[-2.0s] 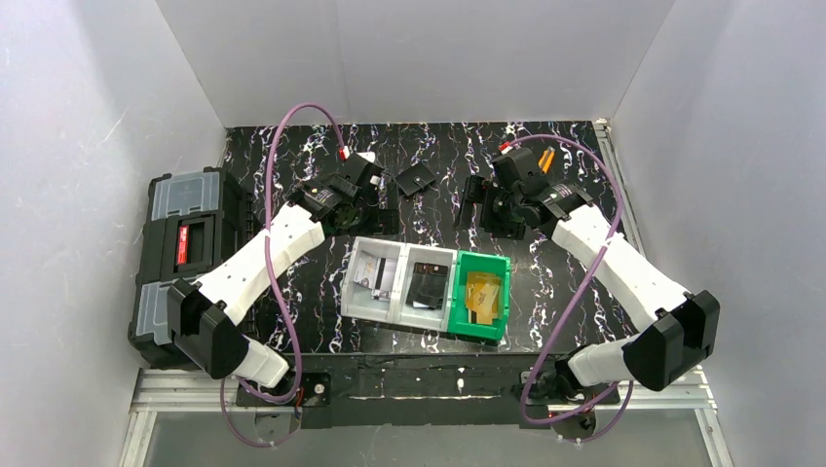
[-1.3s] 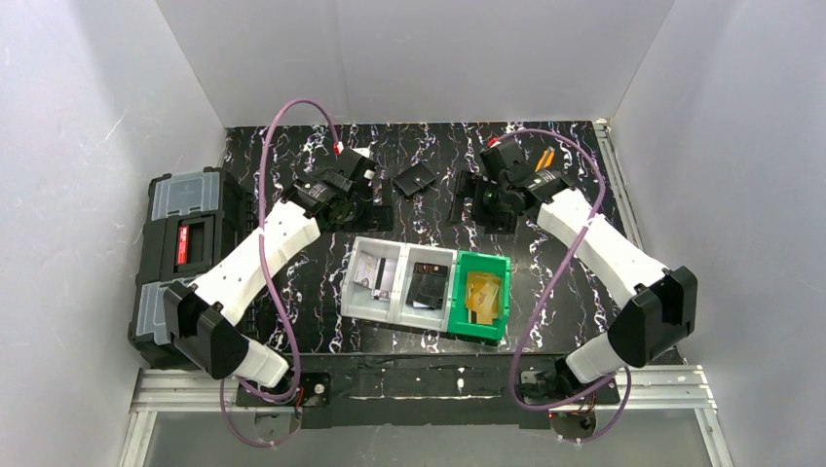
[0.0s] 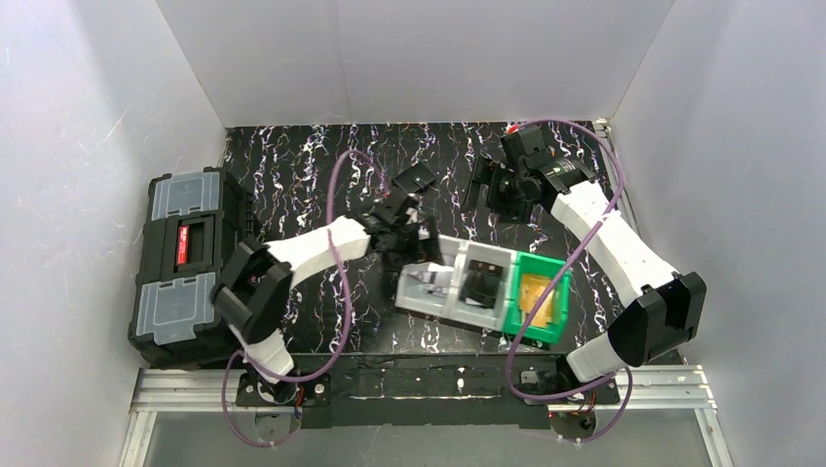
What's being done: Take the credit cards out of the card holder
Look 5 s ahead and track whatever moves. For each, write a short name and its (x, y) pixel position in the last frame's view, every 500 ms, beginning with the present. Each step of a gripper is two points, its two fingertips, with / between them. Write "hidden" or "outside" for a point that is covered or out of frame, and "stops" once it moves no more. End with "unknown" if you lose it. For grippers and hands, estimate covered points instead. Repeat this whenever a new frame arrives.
black card holder: (414, 179) (414, 179) (414, 179) (414, 180) (409, 190) (397, 224) (397, 270) (407, 272) stops
white and green three-bin tray: (483, 289) (525, 286) (536, 285) stops
robot's left gripper: (412, 267)/(445, 263) (430, 251)/(463, 245) (338, 229)/(376, 220) (328, 242)/(366, 233) (327, 242)/(365, 233) (325, 241)/(364, 233) (325, 265)/(359, 249) (331, 279)/(363, 261) (334, 277)/(366, 260) (335, 280)/(367, 262) (340, 282)/(368, 267)
robot's right gripper: (463, 208)/(498, 218) (477, 202)/(511, 215) (429, 164)/(452, 170) (410, 160)/(428, 165) (401, 171)/(413, 177) (387, 222)/(400, 226) (395, 266)/(408, 264) (401, 270)/(413, 265) (408, 271)/(419, 267) (404, 276)/(415, 271) (408, 275)/(409, 275)

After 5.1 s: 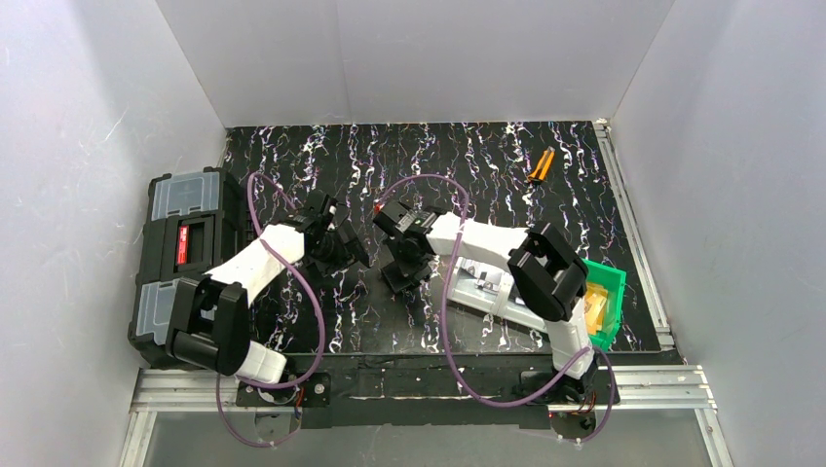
black card holder: (405, 273) (388, 286) (386, 288) (386, 288) (386, 288) (387, 288) (387, 288) (388, 291) (390, 295) (390, 296) (390, 301)
robot's left gripper: (339, 282)/(368, 266) (357, 284)/(374, 276) (376, 284)/(378, 282) (376, 285)/(376, 285) (376, 285)/(376, 285) (377, 285)/(377, 285) (377, 285)/(377, 285) (377, 285)/(377, 285) (378, 287)/(378, 287) (379, 287)/(379, 287) (384, 291)/(384, 291)
robot's right gripper: (409, 274)/(409, 274) (392, 286)/(392, 286) (389, 287)/(389, 286) (392, 287)/(392, 287) (394, 297)/(403, 291) (387, 284)/(397, 278) (383, 286)/(392, 282) (385, 287)/(392, 284) (385, 295)/(391, 292) (388, 293)/(388, 293) (390, 304)/(390, 304)

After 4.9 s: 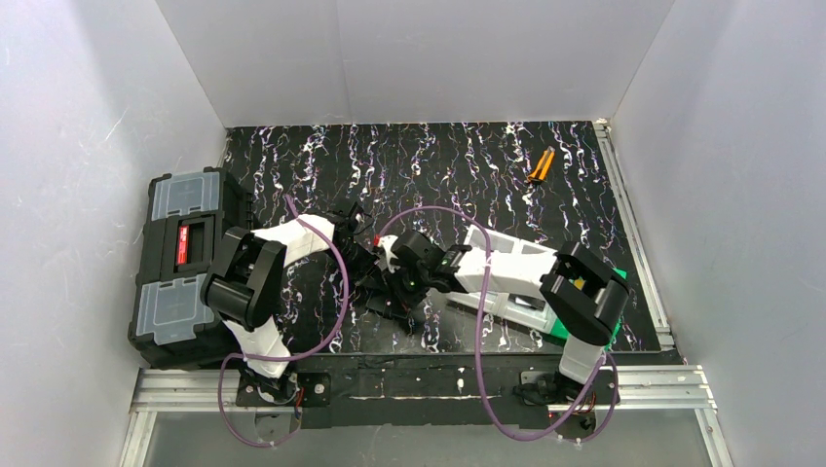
black card holder: (390, 301) (389, 302) (389, 303) (384, 303) (383, 303) (383, 303) (383, 304) (383, 304) (381, 296) (382, 277) (378, 288)
robot's left gripper: (384, 292)/(384, 292) (384, 290)/(384, 290) (383, 288)/(383, 288) (377, 290)/(385, 288) (372, 297)/(384, 297) (377, 300)/(388, 302) (386, 301)/(386, 301) (393, 298)/(393, 298) (383, 279)/(383, 279) (384, 264)/(384, 264) (367, 270)/(367, 270)
robot's right gripper: (393, 310)/(393, 310) (403, 321)/(410, 317) (405, 310)/(423, 308) (404, 300)/(413, 301) (404, 299)/(409, 300) (404, 300)/(408, 300) (405, 301)/(407, 301) (405, 300)/(406, 301) (412, 285)/(415, 285) (408, 264)/(420, 265) (401, 268)/(419, 268)

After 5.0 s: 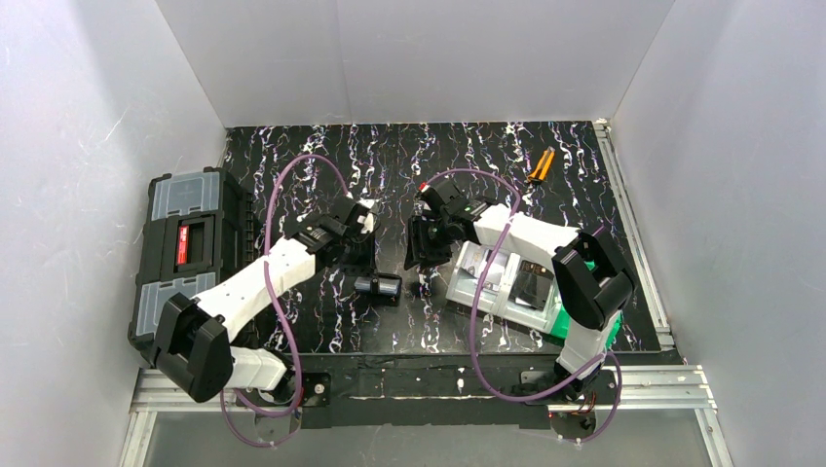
black card holder: (378, 288) (376, 284) (376, 275) (376, 276) (376, 277) (364, 287) (374, 270) (385, 262) (386, 262) (388, 264) (393, 277)
robot's left gripper: (376, 272)/(376, 272) (362, 268)/(362, 268) (361, 257)/(361, 257) (372, 243)/(372, 243) (363, 260)/(363, 260) (327, 286)/(327, 286) (342, 265)/(342, 265) (349, 257)/(349, 257) (349, 257)/(349, 257) (351, 257)/(351, 257) (354, 265)/(358, 265)
robot's right gripper: (405, 266)/(421, 266) (383, 269)/(404, 264) (381, 272)/(395, 268) (407, 277)/(409, 277) (409, 268)/(413, 268) (395, 254)/(401, 254) (388, 253)/(397, 253) (391, 250)/(410, 250) (393, 253)/(407, 253) (396, 254)/(397, 254) (392, 280)/(392, 280)

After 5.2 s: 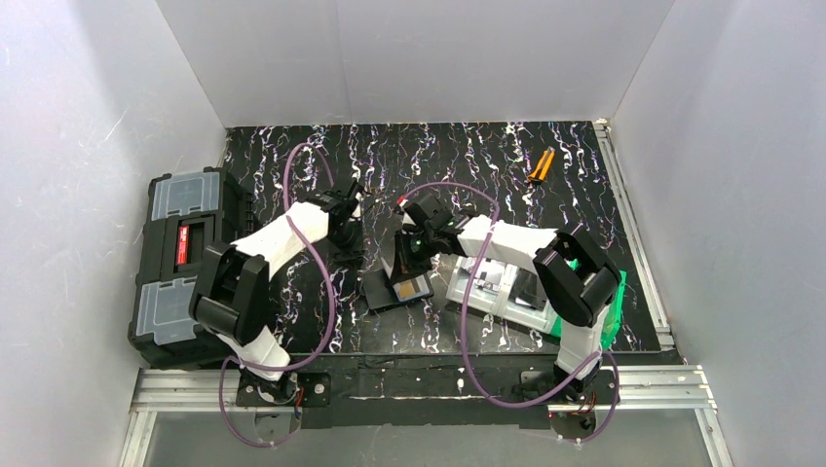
robot's left gripper: (354, 265)/(358, 265) (342, 264)/(353, 262) (343, 265)/(353, 263) (356, 262)/(364, 260) (371, 256)/(377, 254) (386, 278)/(392, 276) (390, 287)/(395, 285) (390, 288)/(395, 286) (390, 288)/(392, 287) stops
robot's right gripper: (391, 281)/(391, 281) (370, 285)/(387, 285) (351, 286)/(377, 286) (353, 282)/(379, 284) (374, 264)/(397, 268) (403, 277)/(411, 278) (409, 287)/(414, 288) (407, 288)/(411, 288) stops

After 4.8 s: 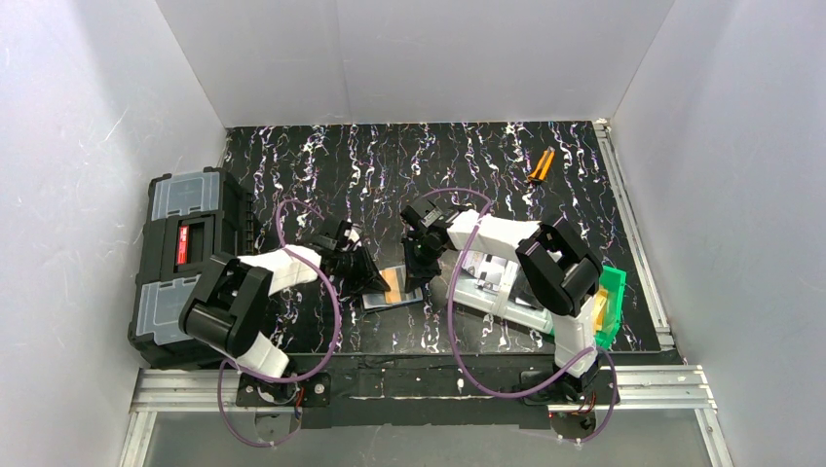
orange credit card: (394, 285) (394, 285) (394, 285) (394, 285) (394, 285) (387, 286) (379, 286) (375, 280) (381, 262) (392, 229) (426, 232)
robot's left gripper: (387, 289)/(388, 289) (385, 290)/(387, 289) (384, 291)/(386, 290) (383, 292)/(385, 291) (384, 292)/(384, 291) (378, 291)/(378, 291) (369, 290)/(369, 290) (369, 279)/(369, 279) (375, 259)/(375, 259) (385, 223)/(385, 223) (390, 219)/(390, 219)
robot's right gripper: (407, 290)/(407, 290) (406, 291)/(407, 291) (406, 291)/(406, 291) (407, 291)/(407, 291) (407, 291)/(407, 291) (407, 290)/(407, 290) (407, 289)/(407, 289) (411, 280)/(416, 280) (392, 245)/(419, 251) (398, 219)/(413, 234) (402, 219)/(404, 222)

